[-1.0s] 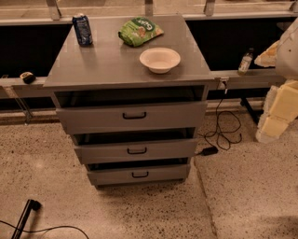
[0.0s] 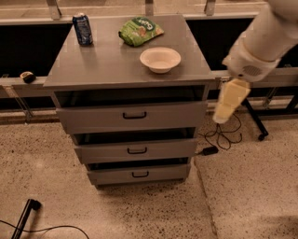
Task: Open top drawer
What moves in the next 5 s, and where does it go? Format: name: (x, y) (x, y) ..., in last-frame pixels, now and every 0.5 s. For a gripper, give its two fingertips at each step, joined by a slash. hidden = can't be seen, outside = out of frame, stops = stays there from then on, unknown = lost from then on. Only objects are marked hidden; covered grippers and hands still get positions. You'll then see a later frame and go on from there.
grey top drawer: (133, 111) (133, 111) (133, 111) (133, 111) (133, 111) (133, 111) (133, 111) (133, 112) (133, 113) (133, 119) (133, 125)
robot gripper with yellow fingers: (218, 120)/(223, 63) (206, 123)/(210, 73) (199, 126)/(200, 76) (189, 132)/(184, 83) (179, 141)/(169, 95) (174, 141)/(164, 99) (171, 137)/(163, 99) (169, 132)/(163, 101) (168, 129)/(162, 104) (171, 136)/(165, 115) (174, 143)/(168, 125)

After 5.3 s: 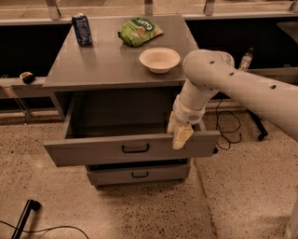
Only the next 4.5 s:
grey top drawer: (133, 128) (133, 129) (133, 129) (133, 129) (133, 133) (133, 138) (133, 141) (133, 143) stops
robot gripper with yellow fingers: (176, 148)/(169, 132) (175, 133)/(170, 123) (173, 118)/(170, 114) (162, 131)/(159, 128) (157, 140)/(155, 136) (157, 146)/(155, 143) (162, 155)/(160, 151) (167, 156)/(164, 153) (176, 143)/(172, 140) (175, 143)/(172, 140)

